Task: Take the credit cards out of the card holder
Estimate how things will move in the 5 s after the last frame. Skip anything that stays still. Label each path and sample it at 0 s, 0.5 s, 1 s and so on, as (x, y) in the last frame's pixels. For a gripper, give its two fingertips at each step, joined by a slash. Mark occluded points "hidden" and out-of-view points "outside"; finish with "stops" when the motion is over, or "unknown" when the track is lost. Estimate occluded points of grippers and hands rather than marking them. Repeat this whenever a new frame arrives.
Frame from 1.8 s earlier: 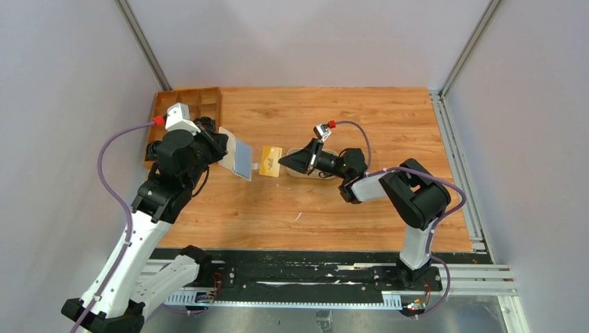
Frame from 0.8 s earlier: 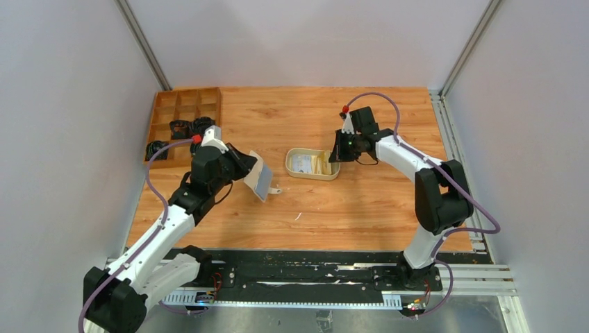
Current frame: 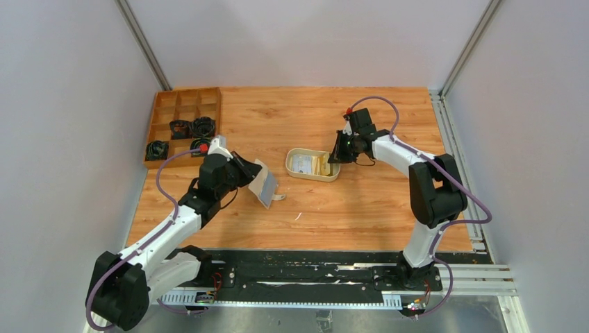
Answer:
robot's right gripper: (329, 161)/(329, 161) (331, 161)/(331, 161) (330, 158)/(337, 160) (306, 158)/(308, 158) (308, 161)/(308, 161) (312, 160)/(312, 160) (314, 159)/(314, 159) (315, 159)/(315, 159) (314, 160)/(316, 160) (315, 160)/(315, 160) (310, 149)/(310, 149)

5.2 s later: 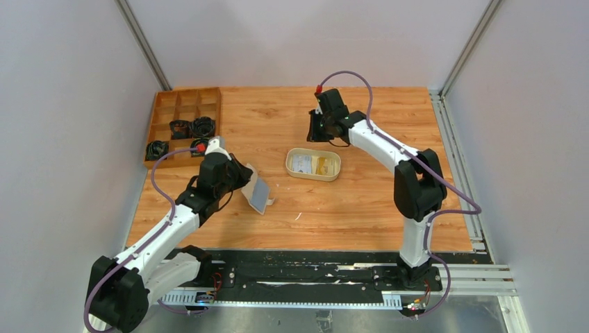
robot's left gripper: (251, 170)/(251, 170) (251, 174)/(251, 174) (250, 178)/(250, 178) (251, 179)/(251, 179) (249, 181)/(255, 178) (252, 176)/(261, 171) (221, 176)/(232, 168) (215, 187)/(225, 180) stops
robot's right gripper: (307, 139)/(308, 139) (309, 143)/(318, 142) (306, 166)/(316, 165) (306, 172)/(315, 170) (306, 173)/(315, 171) (306, 173)/(315, 171) (288, 194)/(298, 189) (268, 202)/(279, 196) (260, 193)/(272, 187) (267, 198)/(277, 193) (273, 200)/(279, 196)

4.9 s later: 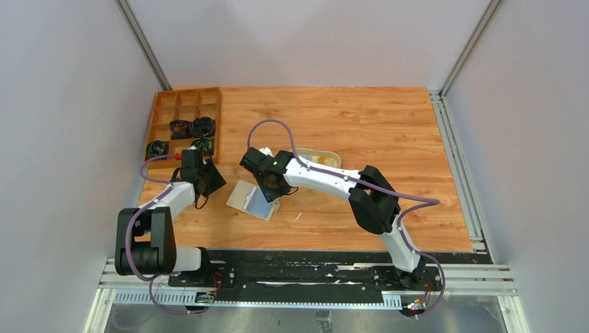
beige card holder: (252, 200) (252, 200) (254, 201) (254, 201) (253, 201) (253, 201) (254, 201) (255, 202) (266, 202) (274, 202) (275, 201)
robot's left gripper: (215, 188)/(225, 181) (216, 188)/(226, 182) (222, 194)/(231, 187) (224, 201)/(233, 194) (226, 200)/(234, 193) (226, 200)/(234, 193) (227, 199)/(235, 192) (227, 199)/(235, 192) (230, 198)/(238, 191) (248, 201)/(255, 194) (254, 194)/(260, 187)
robot's right gripper: (271, 199)/(279, 196) (274, 200)/(279, 197) (291, 213)/(291, 213) (289, 215)/(292, 213) (268, 214)/(279, 207) (272, 211)/(285, 206) (280, 210)/(284, 208) (287, 204)/(287, 204) (298, 191)/(298, 191) (301, 193)/(301, 193) (301, 196)/(301, 196)

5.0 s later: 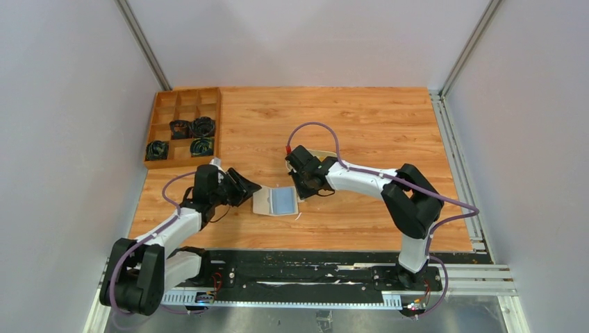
robot's left gripper: (255, 194)/(261, 187) (276, 190)/(282, 184) (282, 198)/(288, 191) (280, 198)/(286, 191) (280, 197)/(286, 191) (280, 197)/(286, 190) (280, 196)/(286, 190) (281, 196)/(286, 190) (281, 196)/(286, 190) (281, 196)/(286, 190) (283, 195)/(283, 195)
robot's right gripper: (301, 196)/(301, 196) (300, 197)/(300, 197) (305, 198)/(305, 198) (302, 197)/(302, 197) (289, 197)/(289, 197) (284, 198)/(288, 198) (288, 198)/(295, 196) (297, 197)/(303, 195) (299, 194)/(301, 193) (298, 195)/(301, 194) (296, 198)/(298, 197)

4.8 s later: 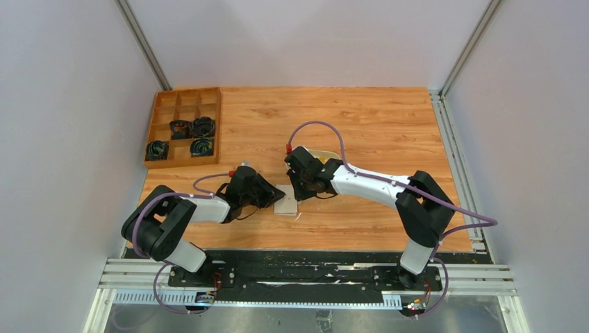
robot's right gripper: (296, 197)/(299, 196) (297, 197)/(298, 196) (298, 195)/(298, 195) (283, 195)/(283, 195) (287, 194)/(288, 193) (291, 176)/(298, 174) (292, 189)/(300, 185) (294, 196)/(302, 192) (296, 197)/(301, 195) (298, 196)/(298, 196) (292, 195)/(292, 195)

